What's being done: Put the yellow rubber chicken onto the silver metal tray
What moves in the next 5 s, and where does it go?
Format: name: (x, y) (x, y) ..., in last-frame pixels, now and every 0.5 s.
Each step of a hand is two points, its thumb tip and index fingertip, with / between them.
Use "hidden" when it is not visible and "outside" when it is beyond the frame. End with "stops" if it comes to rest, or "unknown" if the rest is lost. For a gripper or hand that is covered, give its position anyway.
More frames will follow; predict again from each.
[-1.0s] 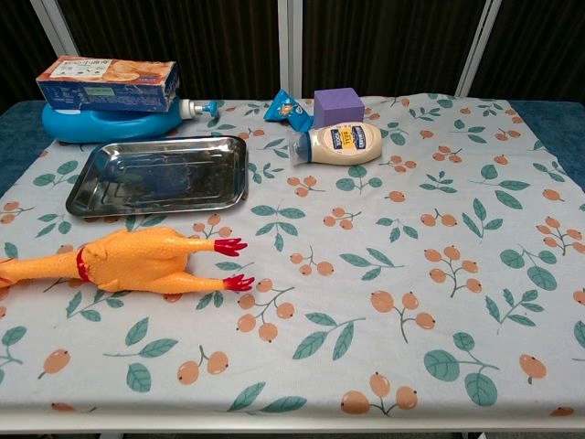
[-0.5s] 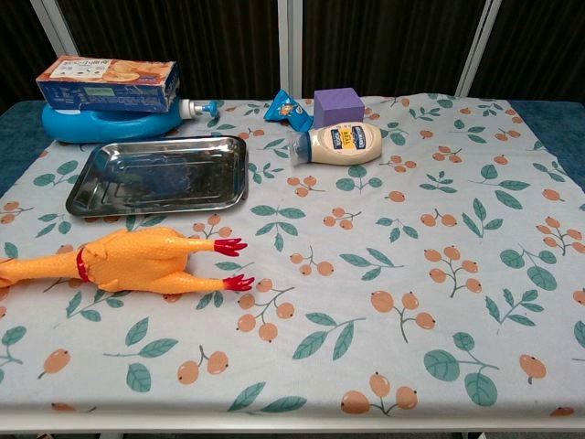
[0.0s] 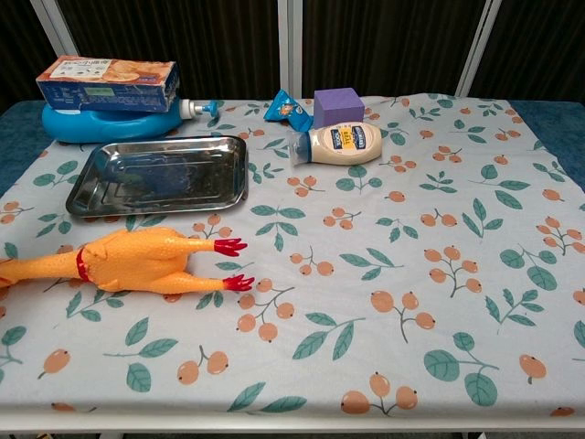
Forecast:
yellow rubber chicken: (117, 262) (117, 262) (117, 262) (122, 252) (160, 193) (237, 151) (273, 143) (276, 130) (270, 134) (269, 134) (264, 134)
left robot hand: outside (74, 280)/(112, 209) (70, 282)/(93, 241) (67, 276)/(73, 251) (100, 215)/(110, 185) (173, 166)/(184, 132) (212, 153)/(222, 119) (214, 142)/(225, 108) (209, 145)/(220, 111) (213, 150)/(220, 115) (212, 151)/(222, 114)
right robot hand: outside outside outside outside outside (473, 137)/(418, 46) (368, 153)/(316, 45) (316, 165)/(275, 63) (313, 158)/(276, 75) (305, 144)/(283, 90) (303, 145)/(282, 89)

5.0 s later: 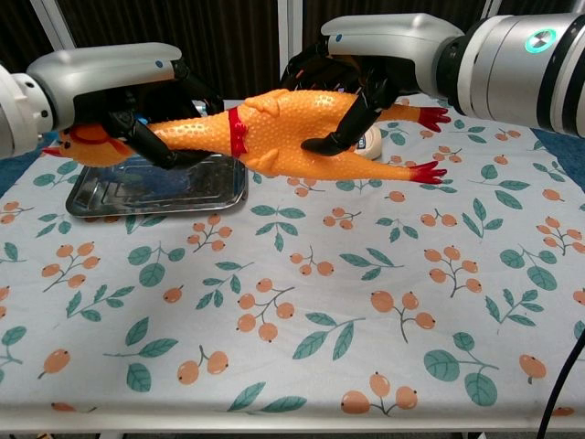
yellow rubber chicken: (264, 134) (262, 135) (258, 138) (254, 138) (248, 140) (227, 134) (182, 117) (153, 126) (141, 153) (126, 174) (123, 174)
left robot hand: (212, 151)/(222, 114) (212, 151)/(222, 115) (211, 155)/(220, 117) (214, 159)/(222, 116) (211, 158)/(223, 112) (185, 147)/(197, 107) (140, 131)/(152, 96) (125, 140)/(130, 98) (130, 166)/(137, 94) (133, 144)/(128, 60) outside
right robot hand: (303, 145)/(282, 89) (317, 178)/(270, 63) (310, 165)/(271, 64) (292, 142)/(272, 88) (291, 146)/(267, 77) (313, 142)/(275, 30) (437, 90)/(405, 5) (516, 92)/(498, 20) (562, 92)/(548, 26) outside outside

